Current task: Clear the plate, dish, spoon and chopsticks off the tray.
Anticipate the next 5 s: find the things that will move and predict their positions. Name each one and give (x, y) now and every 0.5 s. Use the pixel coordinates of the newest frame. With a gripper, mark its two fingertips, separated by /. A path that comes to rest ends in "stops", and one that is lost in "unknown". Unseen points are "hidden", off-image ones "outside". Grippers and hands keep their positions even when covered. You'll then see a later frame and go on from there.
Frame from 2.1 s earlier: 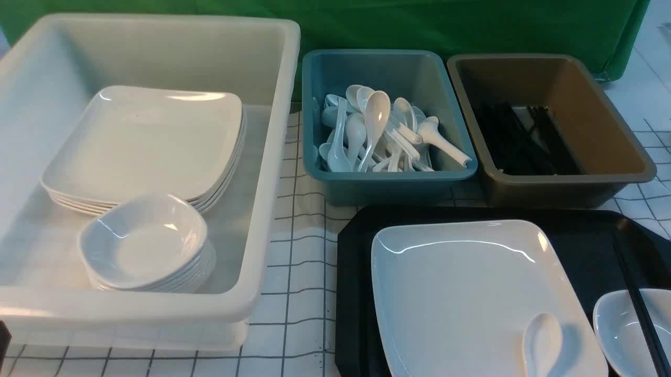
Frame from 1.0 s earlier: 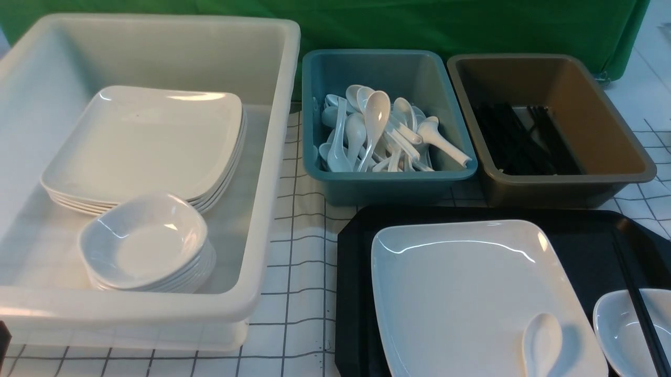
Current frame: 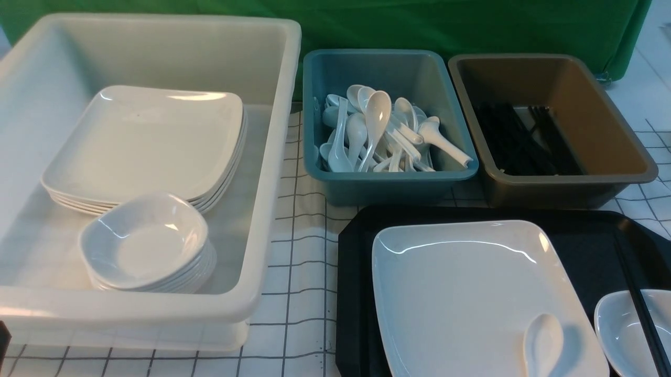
black chopsticks: (643, 311) (643, 311) (643, 311) (651, 275) (663, 176) (633, 66) (571, 98) (524, 136) stops
robot's right gripper: outside outside (644, 346)/outside (642, 345)/(657, 345) outside (617, 41)/(631, 42) (566, 112)/(586, 114) (615, 111)/(617, 111) (642, 204)/(644, 203) outside outside

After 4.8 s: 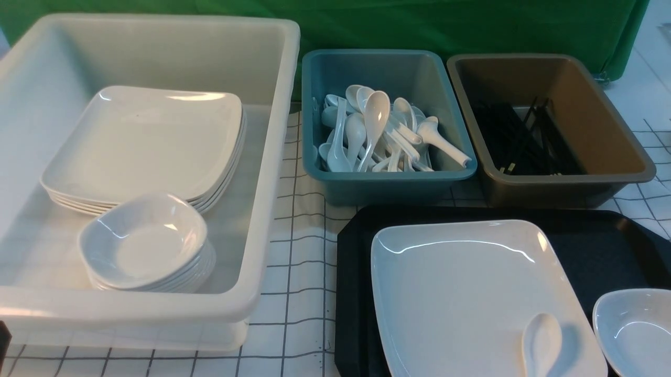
white soup spoon: (541, 358) (541, 358) (541, 358) (541, 358) (539, 360) (532, 352) (511, 289) (428, 175) (396, 125) stops
robot's left gripper: outside outside outside outside (1, 308)/(0, 306) (19, 317)/(18, 315) (36, 327)/(35, 325) (51, 334)/(50, 332) (25, 298)/(26, 296) (172, 259)/(174, 258) (383, 376)/outside
robot's right gripper: outside outside outside outside (530, 337)/(568, 337) (534, 338)/(544, 338) (500, 244)/(511, 246) (431, 30)/(445, 34) (420, 80)/(429, 82) (580, 199)/(582, 198) outside

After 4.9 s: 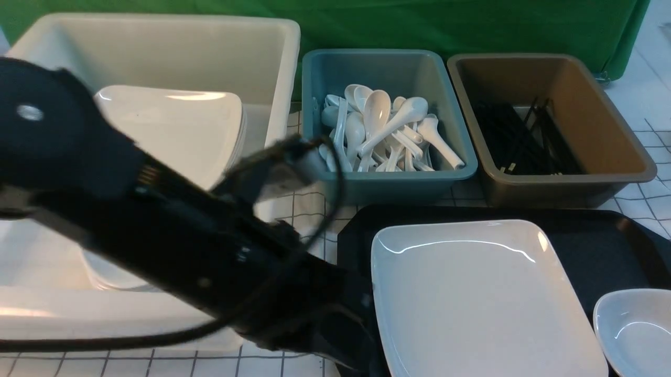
large white square plate: (483, 309) (483, 309) (483, 309) (483, 299) (483, 291) (483, 291) (509, 294) (506, 287) (497, 231) (255, 61) (154, 76)
small white dish: (649, 337) (649, 337) (649, 337) (651, 340) (652, 342) (652, 342) (665, 353) stops
robot's left gripper: (351, 342)/(354, 342) outside outside outside (382, 334)/(427, 330) (388, 344)/(430, 335) (417, 314)/(420, 313) (426, 268)/(429, 267) (412, 214)/(415, 213) (110, 8)/(113, 5) outside

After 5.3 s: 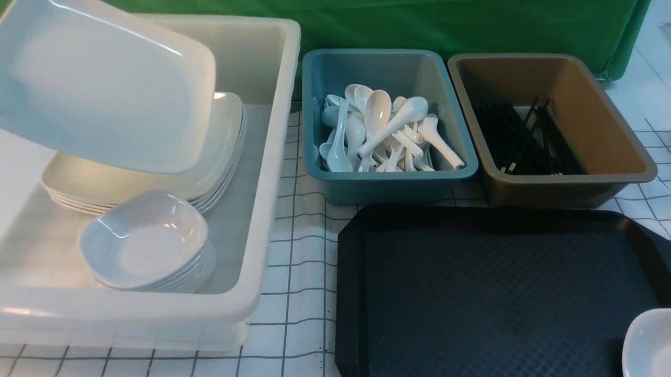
large white square plate: (101, 84) (111, 105) (123, 123) (137, 135) (147, 142) stops
robot's left gripper: outside (20, 103)/(21, 101) (21, 123)/(25, 120) (5, 132)/(27, 120) (77, 189)/(77, 189) (74, 177)/(74, 177) (60, 166)/(60, 165) (85, 121)/(85, 121) (88, 128)/(89, 128) stops

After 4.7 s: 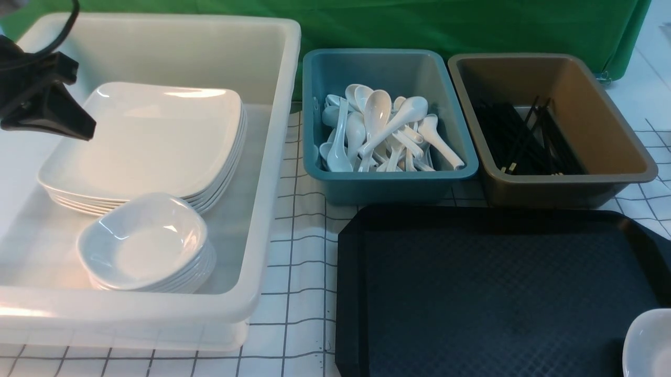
small white dish: (668, 355) (659, 352) (653, 276) (434, 166) (204, 179) (148, 213) (140, 232) stops
robot's left gripper: (89, 128)/(89, 127) (91, 127)/(92, 127) (92, 127)/(92, 127) (67, 110)/(67, 110) outside outside outside (4, 53)/(4, 53) (4, 53)/(5, 53) (12, 45)/(12, 44) (11, 45)/(12, 45)
robot's right gripper: outside outside outside (505, 84)/(512, 86) (225, 131)/(232, 130) (164, 182)/(178, 179) (188, 189)/(215, 180) outside outside outside outside

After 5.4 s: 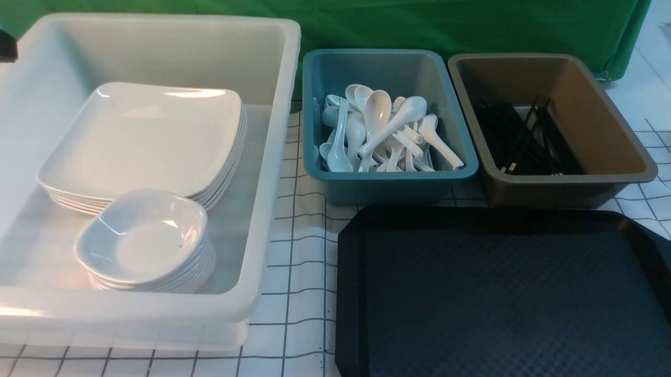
robot's left gripper: (8, 48)/(9, 47) (5, 51)/(5, 51) (44, 49)/(45, 48) (121, 47)/(122, 47) (87, 251)/(88, 252) (45, 239)/(46, 239) (17, 249)/(18, 250) outside (7, 334)/(9, 334) (2, 334)/(3, 334) (0, 334)/(2, 333)

